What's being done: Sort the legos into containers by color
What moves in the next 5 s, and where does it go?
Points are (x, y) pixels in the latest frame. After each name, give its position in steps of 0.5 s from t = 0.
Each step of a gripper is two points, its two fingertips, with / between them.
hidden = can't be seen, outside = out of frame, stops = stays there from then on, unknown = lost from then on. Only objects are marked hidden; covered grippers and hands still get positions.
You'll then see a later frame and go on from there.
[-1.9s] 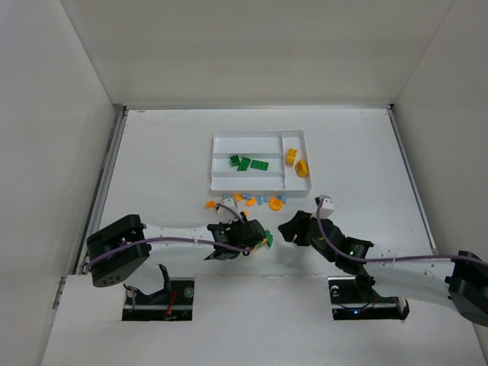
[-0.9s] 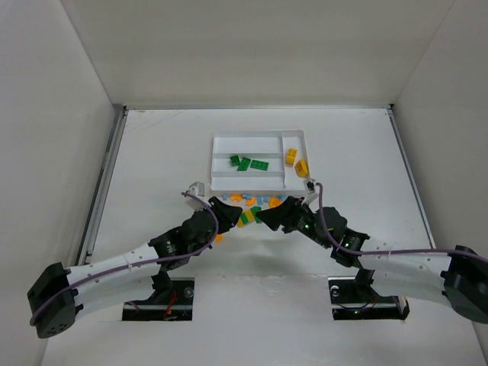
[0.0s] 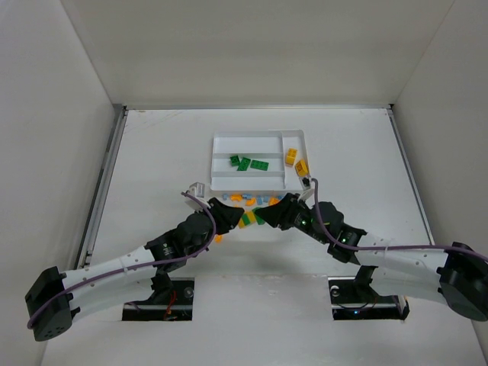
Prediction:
long yellow brick: (240, 222) (239, 223) (257, 211) (294, 180) (293, 180) (293, 180) (293, 180) hidden hidden hidden (293, 180)
small square green brick: (246, 219) (262, 197) (295, 179) (311, 178) (309, 184) (283, 185) (264, 183) (259, 180) (255, 179) (245, 178) (237, 179)
small yellow brick: (251, 217) (268, 195) (301, 179) (317, 179) (316, 184) (289, 185) (270, 181) (265, 178) (260, 177) (251, 176) (243, 178)
rectangular green brick: (258, 217) (275, 195) (309, 182) (325, 182) (323, 188) (296, 188) (277, 183) (271, 181) (267, 179) (271, 178) (272, 167)
robot's left gripper: (236, 210)/(241, 208) (233, 212)/(239, 211) (251, 200)/(258, 199) (290, 170)/(296, 169) (284, 169)/(299, 166) (259, 186)/(264, 176) (256, 187)/(259, 177) (254, 184)/(256, 176) (253, 178)/(255, 173) (243, 177)/(244, 172) (235, 177)/(237, 173)
robot's right gripper: (257, 210)/(261, 209) (274, 190)/(278, 191) (307, 176)/(312, 178) (325, 177)/(329, 178) (323, 181)/(327, 183) (300, 182)/(304, 185) (277, 176)/(280, 179) (270, 175)/(273, 178) (265, 173)/(267, 176) (271, 172)/(273, 175) (269, 162)/(273, 166)

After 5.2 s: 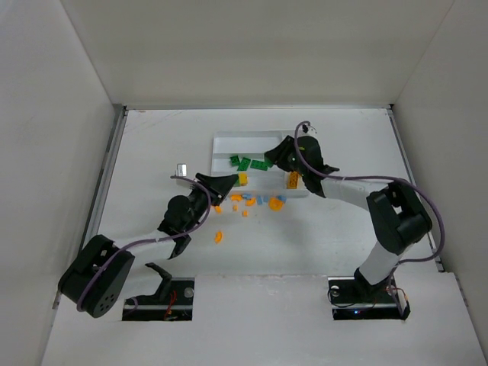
small square green brick: (236, 181) (240, 185) (243, 190) (247, 186) (247, 185) (247, 185) (232, 184) (231, 187) (230, 186) hidden hidden
small yellow brick: (242, 179) (246, 184) (249, 188) (251, 185) (252, 183) (252, 181) (276, 168) (288, 144) (291, 138) stops
robot's left gripper: (234, 179)/(237, 176) (239, 188)/(243, 185) (239, 189)/(243, 185) (246, 185)/(249, 181) (247, 180)/(248, 175) (245, 183)/(246, 178) (230, 183)/(231, 178) (228, 186)/(230, 182) (226, 181)/(230, 176) (223, 162)/(230, 158) (219, 164)/(228, 160)
robot's right gripper: (267, 154)/(273, 157) (271, 156)/(283, 159) (265, 172)/(280, 176) (251, 179)/(258, 183) (250, 180)/(254, 183) (251, 181)/(253, 184) (273, 171)/(276, 174) (285, 147)/(292, 151) (293, 144)/(304, 149) (286, 166)/(294, 168) (277, 175)/(285, 176)

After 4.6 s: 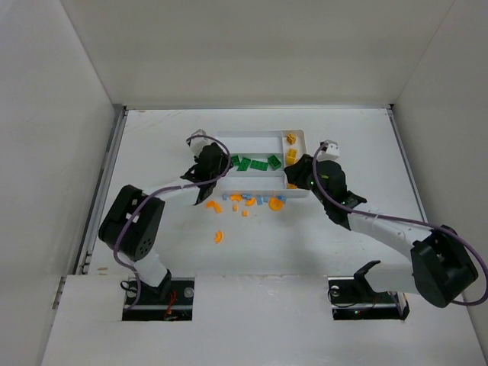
tiny orange piece: (235, 207) (235, 207) hidden hidden hidden hidden hidden hidden hidden hidden (246, 188)
robot's left gripper: (221, 162)/(229, 158) (218, 162)/(230, 158) (208, 177)/(217, 174) (200, 206)/(208, 203) (207, 209)/(215, 207) (209, 211)/(218, 208) (211, 210)/(220, 208) (212, 207)/(221, 205) stops
robot's right gripper: (285, 168)/(294, 170) (274, 178)/(282, 178) (247, 192)/(252, 190) (234, 209)/(243, 205) (234, 208)/(240, 205) (238, 206)/(239, 205) (258, 184)/(260, 184) (264, 181)/(273, 181) (258, 182)/(269, 181) (258, 182)/(273, 181) (255, 183)/(270, 181)

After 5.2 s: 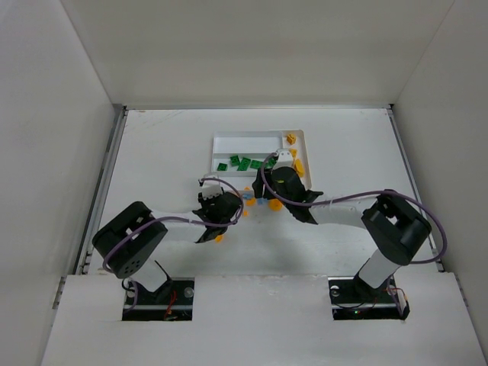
robot's left gripper: (213, 203)/(220, 202) (217, 193)/(222, 192) (223, 178)/(227, 177) (216, 178)/(227, 175) (199, 206)/(210, 203) (201, 202)/(211, 200) (207, 201)/(212, 200) (205, 201)/(209, 199) (206, 202)/(210, 201) stops
robot's right gripper: (253, 184)/(268, 182) (255, 180)/(269, 179) (259, 181)/(272, 180) (260, 181)/(271, 180) (255, 185)/(264, 184) (254, 187)/(263, 186) (248, 193)/(258, 192) (242, 212)/(252, 210) (243, 212)/(251, 210) (244, 212)/(248, 211) (255, 191)/(258, 191)

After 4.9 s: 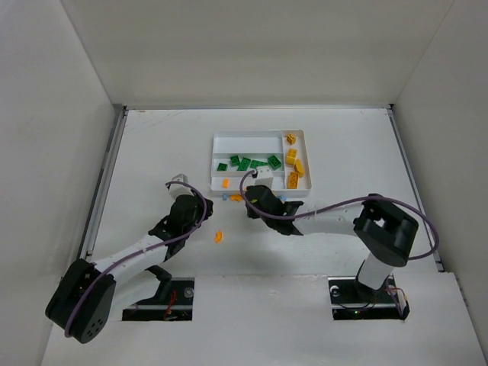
round orange piece: hidden hidden (275, 204) (275, 204) hidden hidden hidden hidden hidden hidden (264, 181)
robot's left gripper: (206, 203)/(211, 201) (215, 193)/(219, 191) (220, 182)/(226, 180) (216, 182)/(228, 178) (208, 213)/(223, 210) (205, 234)/(223, 233) (210, 236)/(223, 236) (212, 235)/(223, 235) (215, 234)/(221, 234) (215, 232)/(220, 232) (215, 229)/(224, 229)
robot's right gripper: (248, 203)/(251, 202) (256, 182)/(267, 182) (270, 195)/(280, 195) (270, 205)/(287, 205) (265, 202)/(282, 202) (266, 204)/(278, 203) (265, 218)/(278, 216) (263, 182)/(276, 182) (259, 179)/(273, 179) (259, 180)/(274, 179) (256, 196)/(272, 195)

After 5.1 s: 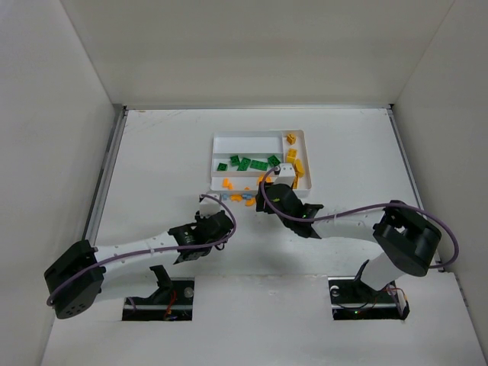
robot's left gripper: (214, 229)/(223, 229) (215, 232)/(221, 232) (218, 205)/(223, 204) (220, 180)/(225, 179) (222, 172)/(228, 170) (219, 176)/(228, 174) (218, 191)/(227, 189) (224, 203)/(234, 202) (224, 206)/(237, 204) (225, 200)/(236, 198) (218, 217)/(232, 215)
robot's right gripper: (257, 197)/(272, 195) (258, 197)/(273, 196) (252, 204)/(264, 203) (249, 208)/(255, 207) (247, 204)/(255, 204) (242, 200)/(255, 200) (247, 198)/(255, 198) (255, 204)/(261, 203) (260, 195)/(265, 194) (261, 185)/(266, 185) (259, 193)/(268, 193)

